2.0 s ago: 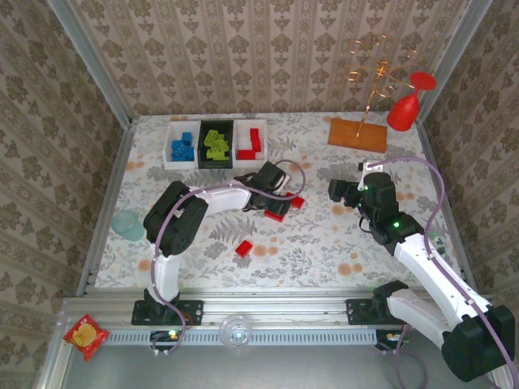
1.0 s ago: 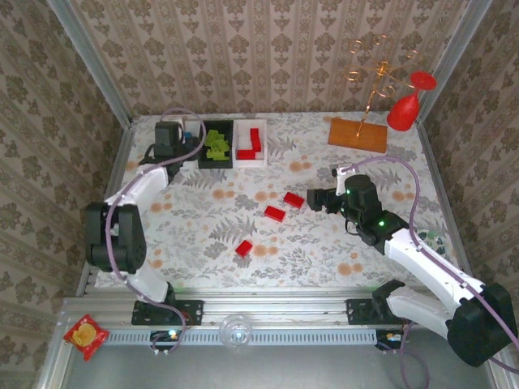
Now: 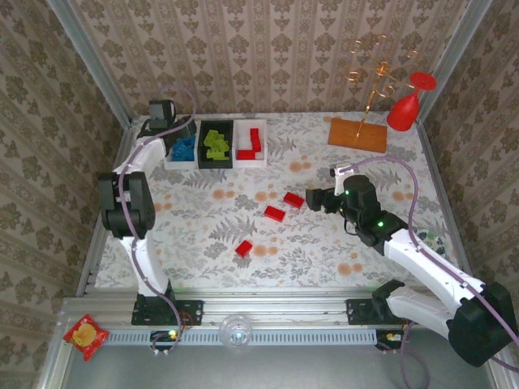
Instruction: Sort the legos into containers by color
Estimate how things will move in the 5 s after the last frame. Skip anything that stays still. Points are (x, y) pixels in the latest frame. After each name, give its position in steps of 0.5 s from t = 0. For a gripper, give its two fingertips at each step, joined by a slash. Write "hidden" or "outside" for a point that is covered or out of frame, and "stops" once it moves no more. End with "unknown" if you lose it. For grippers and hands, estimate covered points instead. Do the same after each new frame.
red lego brick: (294, 199) (294, 199) (294, 199) (294, 199) hidden hidden hidden hidden (254, 148) (250, 146) (249, 149)
robot's left gripper: (171, 129)/(190, 124) (199, 128)/(220, 127) (234, 165)/(253, 170) (271, 193)/(289, 204) (286, 191)/(305, 204) (288, 194)/(304, 206) (289, 194)/(302, 204) (273, 173)/(288, 180) (236, 143)/(252, 146) (235, 133)/(253, 136) (232, 140)/(253, 145)
robot's right gripper: (310, 190)/(337, 184) (311, 190)/(337, 185) (316, 187)/(344, 183) (345, 179)/(376, 181) (348, 178)/(379, 182) (346, 180)/(376, 183) (344, 181)/(375, 184) (342, 182)/(371, 184) stops

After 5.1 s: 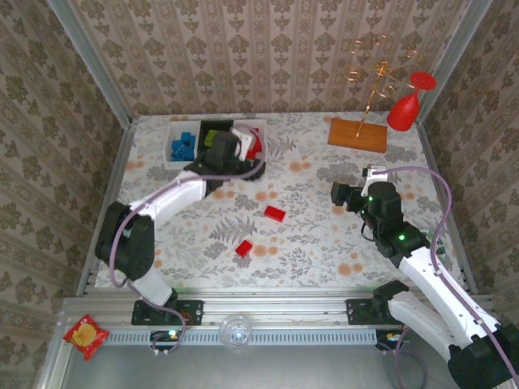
red lego brick: (274, 213) (274, 213) hidden hidden (255, 143) (252, 142) (247, 139) stops
robot's left gripper: (240, 157)/(261, 164) (264, 205)/(285, 217) (267, 206)/(286, 217) (268, 207)/(283, 215) (248, 159)/(264, 163) (242, 134)/(258, 136) (236, 118)/(257, 122) (232, 140)/(254, 146) (233, 216)/(252, 225) (237, 239)/(254, 250) (240, 249)/(249, 256)
robot's right gripper: (339, 183)/(368, 185) (338, 183)/(368, 185) (338, 183)/(368, 185) (338, 183)/(368, 185) (338, 183)/(367, 184) (323, 190)/(351, 189) (321, 194)/(348, 192) (318, 197)/(345, 193) (311, 201)/(338, 195) stops

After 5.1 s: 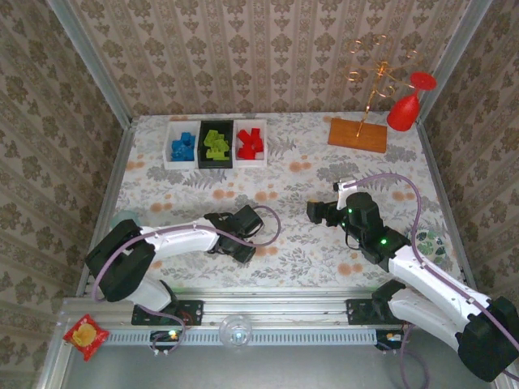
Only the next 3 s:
small red lego brick: hidden (244, 171) (249, 157) (254, 142) (257, 134) stops
robot's left gripper: (240, 248)/(247, 253) (242, 177)/(250, 179) (250, 134)/(260, 136) (237, 132)/(256, 137) (169, 172)/(199, 173) (163, 188)/(192, 190) (157, 183)/(185, 184)
robot's right gripper: (311, 201)/(337, 196) (311, 201)/(337, 196) (311, 201)/(338, 196) (314, 200)/(341, 195) (351, 186)/(384, 188) (356, 192)/(386, 193) (348, 185)/(375, 185)

